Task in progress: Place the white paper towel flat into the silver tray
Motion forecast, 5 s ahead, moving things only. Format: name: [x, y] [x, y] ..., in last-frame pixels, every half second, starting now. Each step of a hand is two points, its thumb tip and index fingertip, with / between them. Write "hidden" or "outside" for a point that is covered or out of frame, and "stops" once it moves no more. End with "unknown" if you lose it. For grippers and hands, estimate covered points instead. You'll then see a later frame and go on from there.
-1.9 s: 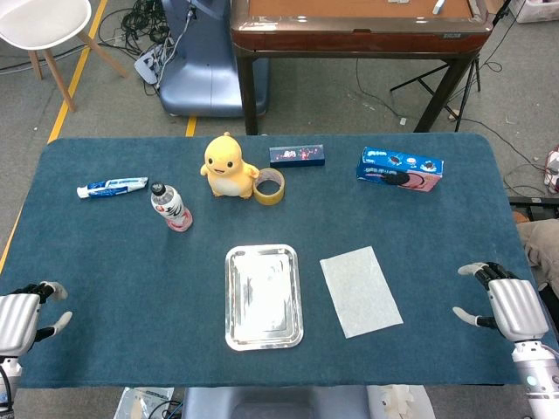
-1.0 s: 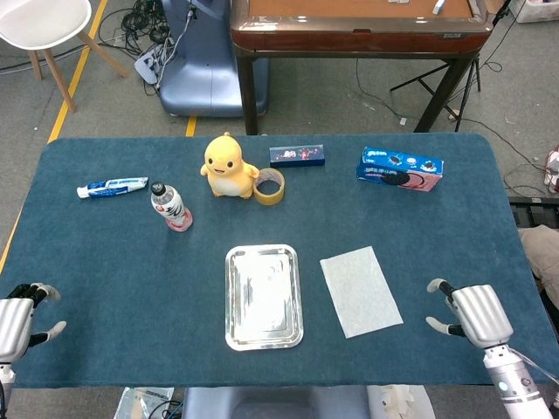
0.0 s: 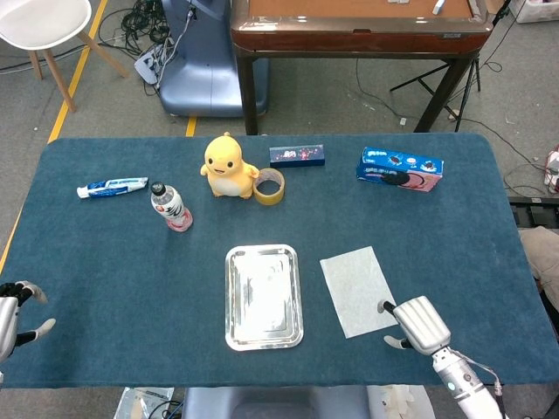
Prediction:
white paper towel: [360, 292] [360, 292] [360, 292] [360, 292] [360, 292] [359, 286] [358, 283] [355, 274] [346, 264] [334, 255] [300, 253]
left robot hand: [53, 321]/[46, 301] [53, 321]/[46, 302] [53, 322]/[45, 303] [53, 322]/[44, 304] [52, 322]/[44, 304] [52, 323]/[44, 304] [52, 323]/[45, 304] [51, 322]/[40, 304] [47, 322]/[37, 303] [45, 322]/[34, 302] [44, 322]/[32, 303]
right robot hand: [384, 338]/[380, 311] [377, 339]/[371, 313] [370, 340]/[364, 314] [367, 337]/[361, 312] [364, 335]/[360, 311] [363, 325]/[362, 314] [362, 319]/[363, 314] [360, 301]/[361, 297] [342, 284]/[344, 279] [323, 270]/[324, 265] [293, 271]/[290, 264]

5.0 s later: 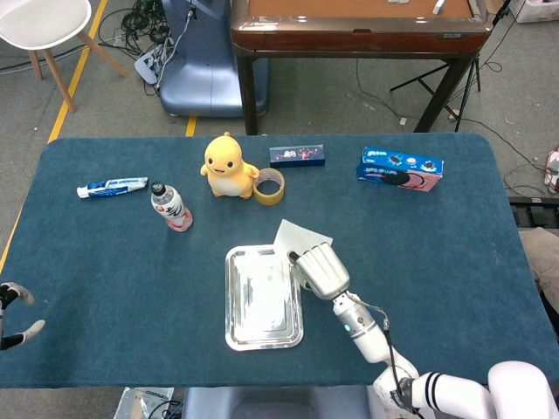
white paper towel: [302, 252] [266, 266] [256, 275] [259, 276] [264, 277] [262, 282] [262, 279] [262, 278] [262, 282] [262, 288] [263, 294]
right robot hand: [294, 270]/[292, 263] [268, 286]/[264, 279] [264, 297]/[259, 290] [265, 300]/[261, 292] [266, 301]/[263, 293] [265, 303]/[263, 295] [269, 299]/[267, 291] [270, 297]/[267, 288] [264, 301]/[262, 290] [262, 312]/[257, 287] [260, 329]/[249, 292]

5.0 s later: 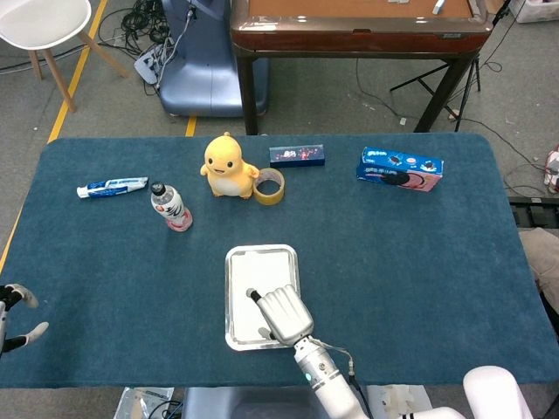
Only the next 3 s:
left robot hand: [47, 324]/[37, 306] [47, 323]/[36, 306] [49, 324]/[38, 306] [50, 325]/[40, 307] [54, 326]/[44, 308] [61, 327]/[52, 309] [66, 328]/[58, 310]
right robot hand: [259, 330]/[248, 293] [272, 323]/[260, 290] [293, 306]/[283, 279] [330, 305]/[317, 278] [368, 306]/[357, 280] [423, 310]/[423, 284] [450, 312]/[458, 291]

